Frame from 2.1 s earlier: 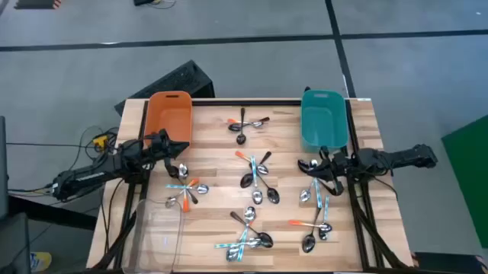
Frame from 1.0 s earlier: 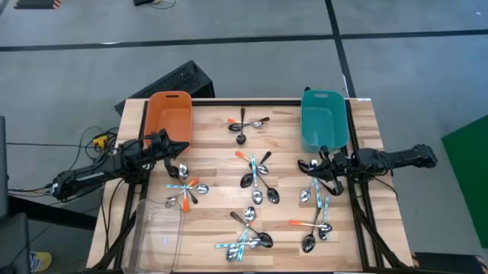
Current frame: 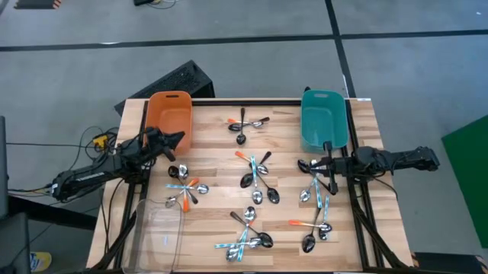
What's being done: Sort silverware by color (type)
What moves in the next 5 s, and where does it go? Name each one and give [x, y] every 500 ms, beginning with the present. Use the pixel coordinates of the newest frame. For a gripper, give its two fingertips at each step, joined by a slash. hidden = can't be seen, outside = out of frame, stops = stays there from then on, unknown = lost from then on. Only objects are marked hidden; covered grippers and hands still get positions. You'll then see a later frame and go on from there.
spoon with blue patterned handle: [316, 183] [316, 183] [316, 183] [316, 183] [316, 183] [316, 183] [316, 183] [316, 182] [308, 175] [310, 135] [317, 123]
robot's left gripper: [185, 133]/[185, 133] [185, 132]/[185, 132] [195, 134]/[195, 134] [200, 127]/[201, 130] [198, 134]/[200, 138] [189, 139]/[193, 142] [190, 145]/[194, 149] [193, 150]/[197, 153] [193, 150]/[197, 153] [196, 148]/[200, 151] [196, 146]/[200, 148]
robot's right gripper: [306, 170]/[306, 168] [315, 154]/[315, 153] [314, 134]/[314, 133] [310, 152]/[311, 152] [307, 175]/[309, 174] [317, 197]/[323, 195] [316, 196]/[326, 193] [316, 187]/[319, 186] [310, 183]/[311, 183] [310, 135]/[311, 135] [319, 128]/[324, 126]

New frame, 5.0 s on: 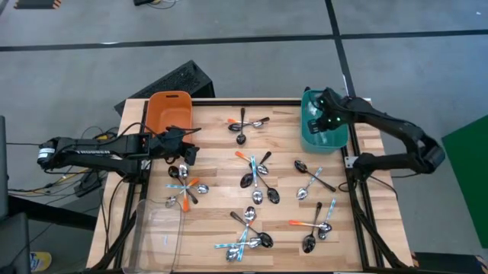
black spoon: [313, 175] [313, 175] [313, 175] [313, 175] [313, 175] [313, 175] [313, 175] [313, 175] [301, 169] [273, 151] [257, 141]
robot's left gripper: [196, 146]/[200, 148] [197, 149]/[200, 151] [198, 149]/[201, 152] [199, 156]/[203, 160] [199, 162]/[201, 167] [198, 158]/[201, 162] [198, 157]/[201, 161] [198, 155]/[201, 159] [201, 152]/[205, 155] [209, 148]/[212, 152] [222, 138]/[225, 145]
robot's right gripper: [319, 128]/[324, 126] [306, 127]/[314, 124] [288, 146]/[295, 143] [281, 170]/[288, 168] [297, 184]/[303, 182] [309, 173]/[314, 169] [310, 175]/[316, 170] [312, 177]/[316, 172] [310, 178]/[310, 177] [274, 160]/[275, 160] [256, 141]/[256, 140]

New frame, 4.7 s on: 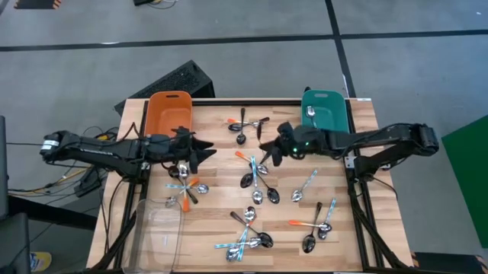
black spoon: [262, 142] [253, 141] [240, 151] [241, 152] [241, 153] [218, 142] [187, 130] [165, 122] [166, 126] [169, 129] [169, 129]
robot's left gripper: [215, 144]/[217, 150] [231, 138]/[232, 147] [237, 138]/[237, 148] [237, 144]/[235, 150] [235, 147]/[235, 147] [216, 138]/[216, 138] [184, 123]/[184, 123] [177, 107]/[177, 107] [169, 117]/[171, 117] [170, 116]/[176, 117] [183, 117]/[187, 120]
robot's right gripper: [259, 146]/[259, 146] [250, 147]/[250, 147] [240, 157]/[239, 157] [241, 160]/[241, 160] [241, 159]/[240, 158] [245, 148]/[247, 144] [248, 142]/[251, 139] [251, 145]/[253, 141] [263, 145]/[266, 141] [270, 138]/[274, 135] [270, 145]/[275, 143]

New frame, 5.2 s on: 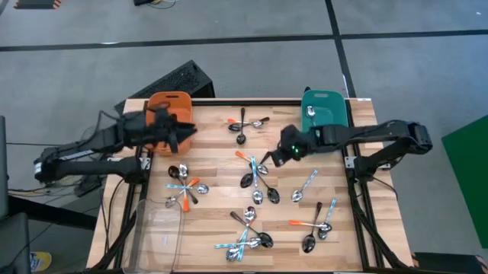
robot's left gripper: [197, 126]/[199, 130] [215, 144]/[215, 149] [218, 143]/[219, 148] [215, 141]/[217, 145] [211, 153]/[213, 157] [205, 166]/[207, 172] [199, 168]/[202, 173] [201, 171]/[203, 176] [204, 158]/[207, 162] [204, 154]/[207, 158] [203, 152]/[206, 156]
robot's right gripper: [276, 155]/[282, 152] [312, 197]/[318, 194] [331, 215]/[335, 213] [294, 212]/[298, 210] [266, 193]/[269, 192] [248, 202]/[250, 200] [238, 179]/[241, 177] [241, 152]/[245, 147] [242, 156]/[246, 149] [244, 159]/[248, 152] [245, 160]/[249, 153]

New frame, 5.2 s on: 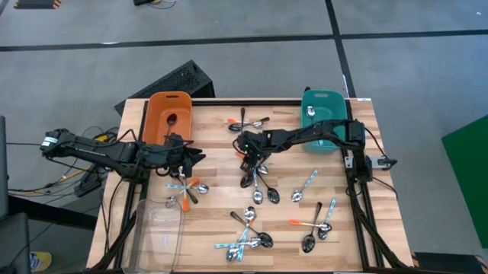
spoon with orange handle: [252, 162] [252, 161] [252, 155] [244, 144] [226, 136] [226, 142] [227, 148] [229, 151] [230, 153] [231, 157] [236, 160]
robot's left gripper: [203, 151]/[206, 155] [203, 150]/[206, 154] [203, 152]/[206, 155] [205, 146]/[208, 150] [213, 137]/[214, 144] [224, 142]/[223, 151] [236, 145]/[234, 154] [237, 146]/[235, 154] [236, 151]/[232, 159] [234, 159]/[233, 159] [236, 158]/[236, 158]
robot's right gripper: [244, 163]/[248, 156] [249, 167]/[252, 163] [250, 157]/[251, 157] [236, 134]/[237, 133] [221, 132]/[221, 131] [221, 140]/[221, 139] [222, 146]/[222, 145] [223, 145]/[223, 145] [225, 151]/[225, 149] [226, 153]/[225, 152] [224, 144]/[224, 140]

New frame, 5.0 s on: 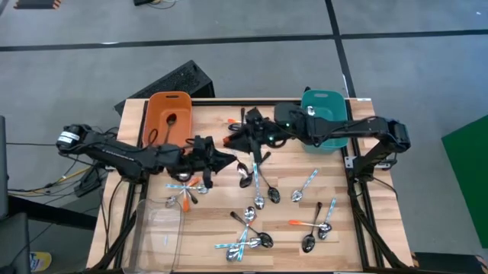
spoon with orange handle: [236, 160] [214, 178] [192, 202] [173, 224] [161, 240] [176, 232] stops
robot's left gripper: [236, 158]/[236, 158] [210, 161]/[210, 161] [180, 212]/[180, 212] [158, 235]/[158, 235] [157, 243]/[158, 244] [166, 232]/[168, 234] [188, 195]/[187, 198] [190, 166]/[189, 171] [193, 148]/[194, 151] [202, 163]/[204, 167] [210, 179]/[212, 183]
robot's right gripper: [224, 144]/[224, 140] [225, 134]/[227, 129] [231, 138]/[233, 133] [233, 137]/[236, 132] [234, 135]/[236, 130] [247, 151]/[251, 146] [278, 163]/[283, 159] [302, 186]/[302, 183] [310, 160]/[310, 158] [315, 172]/[314, 170] [307, 190]/[304, 183]

